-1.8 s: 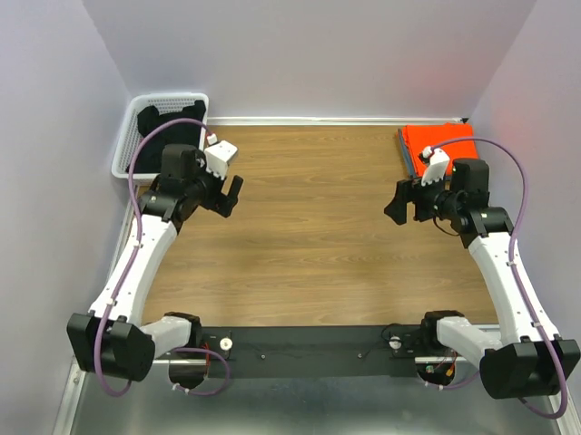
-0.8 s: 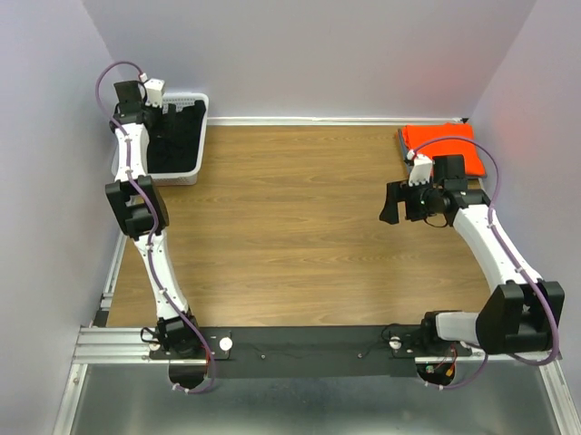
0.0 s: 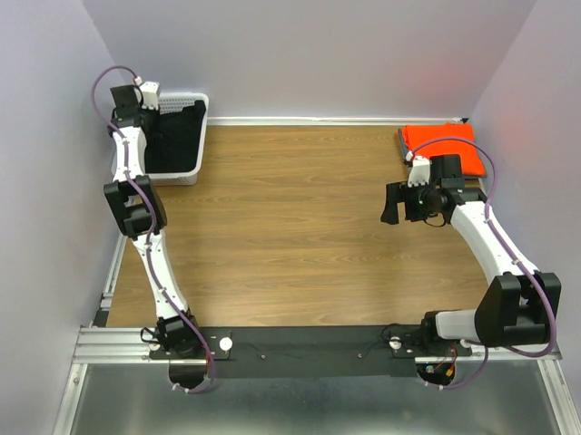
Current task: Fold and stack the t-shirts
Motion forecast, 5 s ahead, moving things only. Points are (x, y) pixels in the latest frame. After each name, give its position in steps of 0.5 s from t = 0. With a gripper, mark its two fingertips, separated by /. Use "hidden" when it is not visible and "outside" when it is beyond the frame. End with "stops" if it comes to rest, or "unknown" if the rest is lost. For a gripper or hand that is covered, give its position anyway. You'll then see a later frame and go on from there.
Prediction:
black t-shirt: (170, 137) (158, 103) (192, 95) (280, 127) (304, 174) (329, 220) (343, 248) stops
robot's left gripper: (154, 130)/(154, 130) (124, 26)/(124, 26) outside outside (187, 148)/(212, 163) (242, 215)/(253, 234) (252, 151)/(266, 170) (261, 142)/(277, 158) (264, 148)/(280, 163) stops
robot's right gripper: (382, 217)/(408, 213) (383, 215)/(410, 210) (385, 214)/(412, 209) (387, 215)/(415, 210) (395, 216)/(423, 206) (396, 253)/(419, 242) (416, 225)/(441, 218) (442, 239)/(464, 237) (447, 250)/(463, 248) (464, 233)/(485, 231) (458, 241)/(472, 240)

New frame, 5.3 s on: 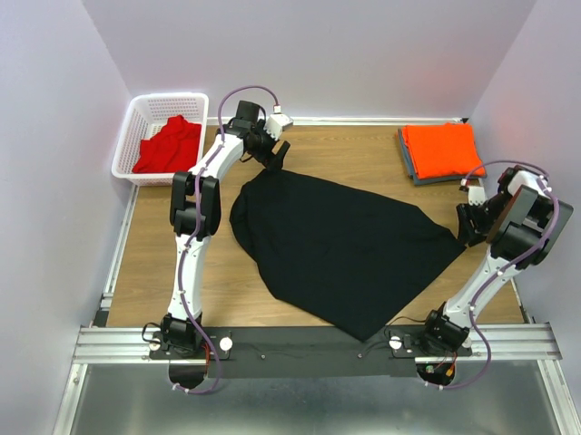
robot's left gripper: (263, 151)/(281, 166) (263, 151)/(280, 166) (262, 147)/(279, 162) (262, 147)/(280, 162) (263, 147)/(280, 162) (263, 149)/(281, 164) (269, 160)/(284, 173) (283, 157)/(283, 157) (276, 136)/(292, 153) (278, 164)/(291, 176) (289, 172)/(289, 172)
robot's right gripper: (456, 245)/(468, 245) (452, 253)/(458, 253) (452, 244)/(465, 243) (452, 239)/(465, 236) (451, 247)/(461, 243) (452, 247)/(452, 247) (453, 244)/(453, 244) (453, 232)/(453, 232) (454, 224)/(454, 224) stops

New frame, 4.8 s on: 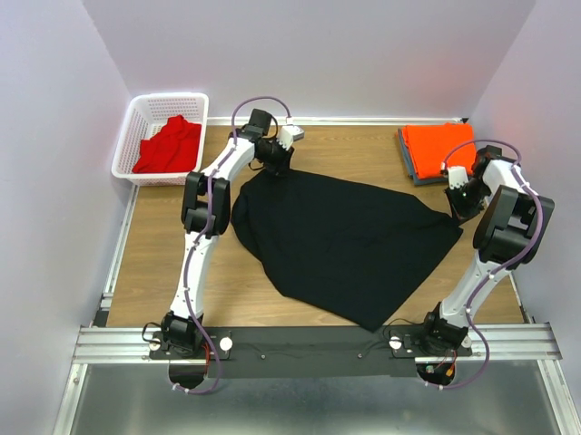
black t-shirt: (344, 243) (345, 236) (342, 252) (340, 259) (340, 259) (340, 259) (340, 259) (340, 259) (340, 259) (340, 257) (335, 257)
robot's left gripper: (286, 172)/(288, 174) (281, 167)/(281, 167) (250, 241)/(248, 257) (267, 205)/(275, 223) (278, 208)/(287, 220) (261, 199)/(275, 207) (271, 213)/(281, 219) (282, 201)/(283, 201) (269, 209)/(280, 216) (278, 202)/(278, 202) (243, 242)/(243, 253)
robot's right gripper: (453, 225)/(453, 225) (456, 220)/(456, 220) (454, 249)/(454, 249) stops

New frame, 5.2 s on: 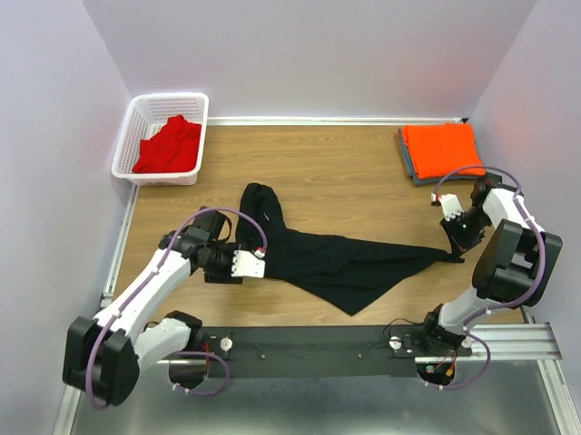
black t-shirt: (334, 257) (334, 257) (334, 257) (333, 257) (327, 263) (327, 263) (327, 263) (327, 263) (330, 254) (347, 195) (324, 136)
robot's left gripper: (229, 258)/(227, 278) (258, 216)/(263, 236) (272, 226)/(276, 239) (262, 241)/(262, 241) (241, 261)/(238, 276) (277, 223)/(281, 236) (277, 234)/(280, 246) (283, 239)/(284, 245) (286, 226)/(286, 226) (244, 104)/(244, 104) (176, 34)/(176, 34)
robot's right gripper: (454, 256)/(454, 256) (453, 260)/(453, 260) (453, 260)/(453, 260) (454, 258)/(454, 258) (455, 258)/(455, 258) (454, 258)/(454, 258) (454, 260)/(454, 260) (454, 260)/(454, 260) (455, 258)/(455, 258) (463, 164)/(463, 164) (493, 86)/(493, 86)

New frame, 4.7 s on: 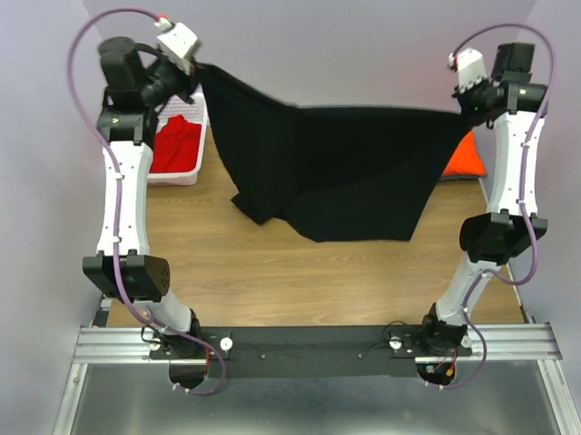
black t-shirt: (327, 161) (322, 114) (322, 172) (338, 240) (321, 238) (319, 239) (320, 242) (326, 252) (331, 259) (331, 260) (316, 257)
robot's left gripper: (205, 66)/(205, 66) (122, 45)/(122, 45) outside (138, 103)/(138, 103) (207, 124)/(207, 124) (229, 119)/(229, 119) (219, 151)/(219, 151) (256, 231)/(256, 231) (233, 222)/(238, 232) (229, 241)/(231, 244) (216, 229)/(218, 233)
robot's right gripper: (465, 116)/(465, 116) (549, 49)/(549, 49) outside (492, 97)/(492, 97) (419, 139)/(419, 139) (414, 125)/(414, 125) (415, 130)/(415, 130) (418, 150)/(418, 150) (416, 176)/(416, 176) (416, 190)/(416, 190) (407, 203)/(407, 203)

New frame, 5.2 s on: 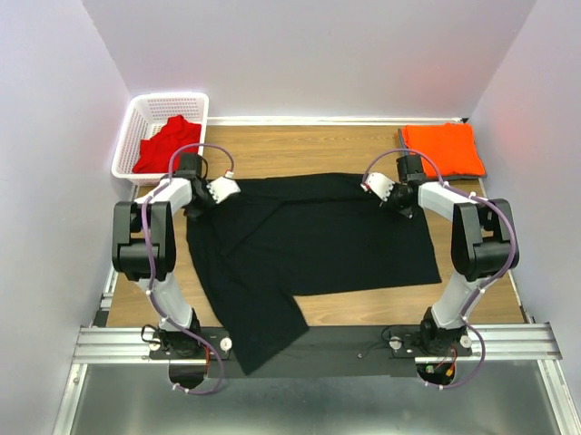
black t-shirt: (302, 254) (296, 252) (297, 252) (298, 256) (301, 263) (302, 265) (302, 266) (302, 266) (302, 266) (304, 258) (306, 240)
robot's left gripper: (195, 213)/(198, 217) (192, 202)/(197, 212) (263, 234)/(264, 245) (313, 277)/(309, 287) (307, 314)/(301, 324) (270, 208)/(273, 222) (228, 221)/(234, 234) (224, 235)/(233, 254) (228, 244)/(231, 248) (217, 182)/(217, 182) (210, 133)/(210, 133)
robot's right gripper: (403, 209)/(403, 209) (400, 216)/(400, 216) (400, 215)/(400, 215) (401, 215)/(401, 215) (408, 233)/(408, 233) (412, 211)/(412, 211) (415, 198)/(415, 198) (415, 200)/(415, 200) (415, 200)/(415, 200) (418, 177)/(418, 177) (419, 147)/(419, 147)

